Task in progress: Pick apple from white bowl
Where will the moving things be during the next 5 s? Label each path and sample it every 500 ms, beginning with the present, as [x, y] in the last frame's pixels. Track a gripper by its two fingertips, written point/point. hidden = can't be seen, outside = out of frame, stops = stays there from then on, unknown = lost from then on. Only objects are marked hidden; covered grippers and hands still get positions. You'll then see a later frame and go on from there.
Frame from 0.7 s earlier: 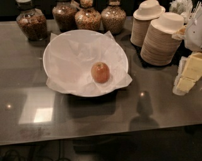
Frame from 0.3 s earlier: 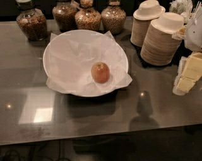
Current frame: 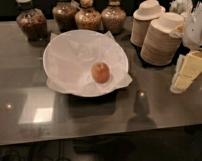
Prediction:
robot gripper: [176, 91]/[170, 35] [163, 85]/[155, 28] [150, 81]/[142, 26] [137, 79]/[130, 28] [123, 78]/[118, 29] [117, 79]/[111, 34] [111, 80]/[105, 39] [107, 81]/[99, 43] [104, 83]/[96, 47] [105, 84]/[97, 48] [108, 85]/[99, 51]

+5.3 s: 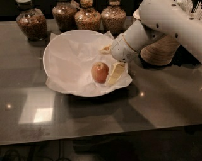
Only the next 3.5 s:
red apple: [100, 73] [100, 73] [100, 73] [100, 73] [99, 73] [100, 73] [95, 69] [91, 65]
robot gripper: [109, 85]/[100, 52] [106, 87]/[98, 54] [103, 89]/[95, 57] [101, 87]/[94, 63] [98, 85]/[93, 66] [98, 85]/[94, 66] [94, 81]/[89, 62] [90, 78]/[85, 58]

